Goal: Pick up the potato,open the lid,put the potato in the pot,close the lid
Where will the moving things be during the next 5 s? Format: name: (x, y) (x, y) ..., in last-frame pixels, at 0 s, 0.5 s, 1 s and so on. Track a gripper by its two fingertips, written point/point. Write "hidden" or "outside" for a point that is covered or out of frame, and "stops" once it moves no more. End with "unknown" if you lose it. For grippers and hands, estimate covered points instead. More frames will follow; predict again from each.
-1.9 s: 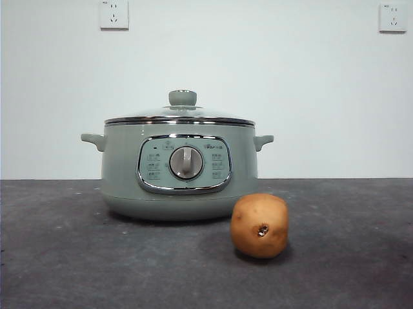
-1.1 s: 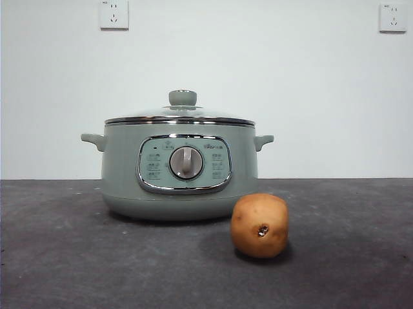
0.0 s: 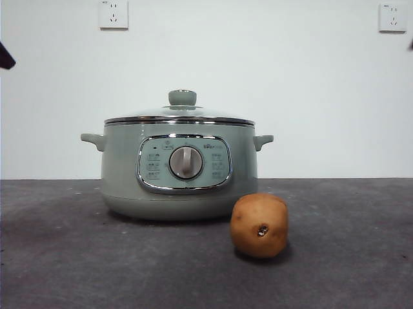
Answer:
potato: (259, 225) (259, 225) (260, 225) (271, 216) (341, 94) (403, 11) (403, 11) (403, 11) (378, 26) (264, 64) (185, 90)
glass pot lid: (180, 113) (180, 113) (180, 113) (180, 113) (180, 113) (180, 113) (180, 113) (180, 113) (179, 111) (127, 53) (54, 52)
left gripper: (10, 68)/(15, 62) (9, 58)/(14, 53) (7, 66)/(13, 61) (13, 79)/(20, 74) (71, 78)/(78, 73) (140, 58)/(182, 34) (167, 106)/(208, 94) (171, 105)/(194, 101) (170, 103)/(192, 100) (118, 37)/(142, 35) (44, 34)/(70, 34)
right gripper: outside (272, 136)/(365, 171) (213, 198)/(305, 213) (237, 213)/(304, 214) (312, 98)/(374, 91) (392, 0)/(412, 0) (392, 0)/(412, 0) (392, 0)/(412, 0) (359, 14)/(412, 16) (235, 62)/(290, 69) (165, 97)/(203, 108)

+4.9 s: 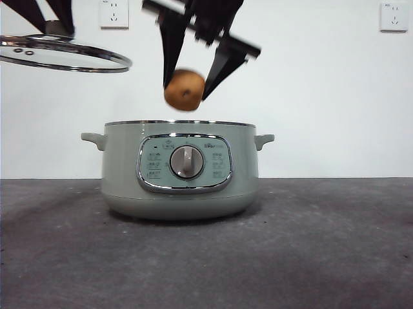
glass pot lid: (56, 52) (46, 52) (45, 51) (69, 52) (133, 89) (168, 103) (177, 109) (181, 113) stops
left gripper: (46, 34)/(72, 34) (37, 34)/(62, 34) (34, 33)/(60, 33) (57, 32)/(82, 31) (122, 71)/(147, 69) (157, 88)/(182, 86) (167, 98)/(190, 95) (167, 98)/(195, 92) (152, 68)/(194, 54) (112, 11)/(155, 1) outside
right gripper: (165, 88)/(203, 100) (164, 133)/(203, 141) (166, 131)/(212, 139) (211, 48)/(238, 52) outside (372, 14)/(381, 17) (369, 13)/(378, 16) (366, 11)/(375, 15) stops

